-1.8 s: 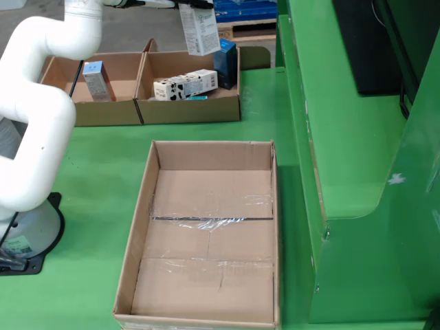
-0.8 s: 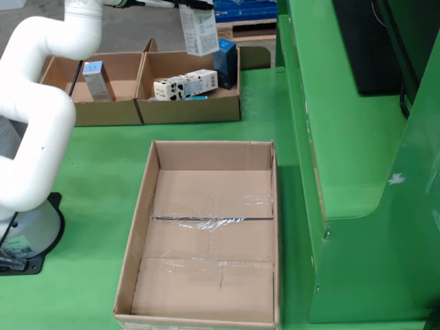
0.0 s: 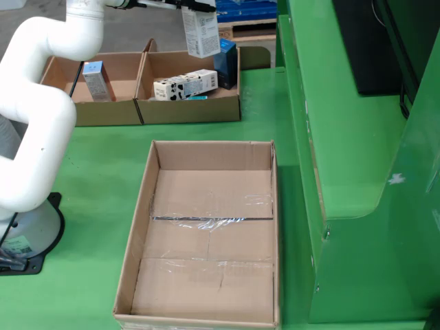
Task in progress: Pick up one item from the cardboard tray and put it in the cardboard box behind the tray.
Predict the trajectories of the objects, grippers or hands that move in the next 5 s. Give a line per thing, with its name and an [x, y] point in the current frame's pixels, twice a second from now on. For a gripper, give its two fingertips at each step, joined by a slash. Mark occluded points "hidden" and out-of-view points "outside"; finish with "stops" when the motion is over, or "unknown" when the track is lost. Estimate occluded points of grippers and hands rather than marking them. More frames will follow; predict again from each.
tall white product carton: [199, 19] [199, 19] [198, 20] [197, 21] [196, 21] [194, 22] [192, 24] [192, 26] stops
robot's right gripper: [203, 12]/[216, 13] [204, 12]/[216, 14] [204, 12]/[216, 15] [201, 14]/[213, 16] [200, 16]/[212, 20] [198, 15]/[209, 21] [196, 16]/[207, 23] stops

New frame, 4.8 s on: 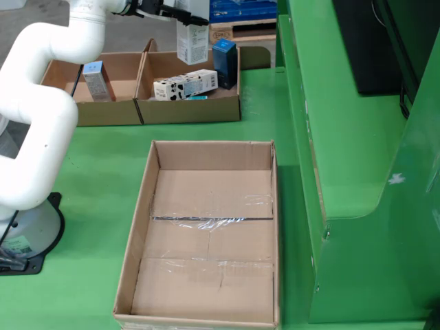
tall white product carton: [192, 26] [194, 29] [196, 32] [197, 34] [197, 36] [198, 38] [200, 41] [202, 45] [206, 53] [210, 60] [210, 60]
robot's right gripper: [197, 19]/[208, 26] [197, 19]/[208, 26] [202, 26]/[213, 33] [202, 29]/[213, 36] [202, 32]/[213, 39] [200, 34]/[211, 41] [201, 38]/[212, 44] [206, 42]/[216, 48] [213, 50]/[223, 57] stops

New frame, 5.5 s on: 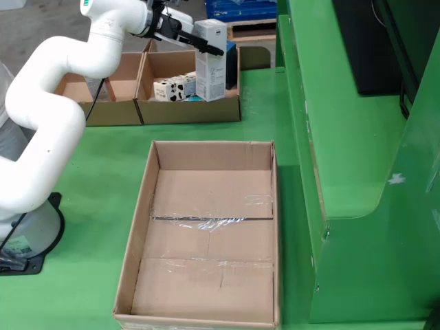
robot's right gripper: [215, 52]/[225, 59] [215, 52]/[225, 59] [214, 52]/[225, 59] [207, 48]/[225, 60] [199, 44]/[223, 61] stops

